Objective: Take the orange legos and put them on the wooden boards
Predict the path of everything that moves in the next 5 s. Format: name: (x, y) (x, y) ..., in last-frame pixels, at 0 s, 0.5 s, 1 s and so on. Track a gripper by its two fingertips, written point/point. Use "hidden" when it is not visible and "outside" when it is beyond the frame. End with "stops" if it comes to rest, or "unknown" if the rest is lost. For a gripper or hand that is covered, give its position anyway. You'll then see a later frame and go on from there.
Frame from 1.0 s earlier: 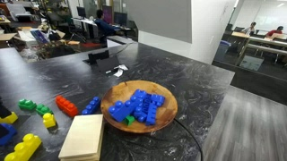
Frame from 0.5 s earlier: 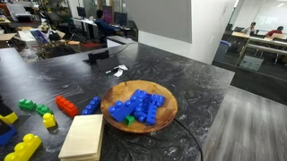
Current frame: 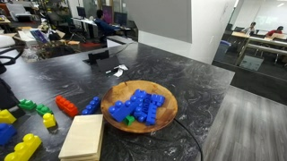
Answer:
orange lego brick: (67, 106) (67, 106) (67, 106) (67, 106) (67, 106) (67, 106) (67, 106) (67, 106) (67, 106) (68, 107) (65, 100)
gripper: (21, 115)/(16, 105) (34, 110)/(27, 101) (33, 109)/(26, 101) (31, 107)/(29, 94) (43, 103)/(48, 89) (45, 104)/(51, 89) (57, 104)/(67, 90) (60, 110)/(73, 96) (60, 110)/(71, 99) (63, 108)/(68, 102) (60, 101)/(65, 96)

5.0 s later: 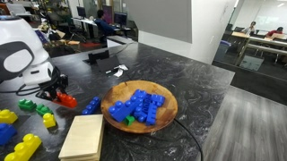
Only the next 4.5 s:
orange lego brick: (65, 100) (70, 91) (61, 110) (60, 121) (65, 126) (70, 129) (76, 130) stops
gripper: (60, 101)/(65, 96) (63, 92)/(69, 86) (59, 108)/(68, 102) (44, 128)/(56, 122) (54, 127)/(65, 122) (66, 132)/(77, 128) (70, 129)/(84, 124) (66, 127)/(88, 118) (64, 126)/(89, 114) (64, 112)/(86, 97)

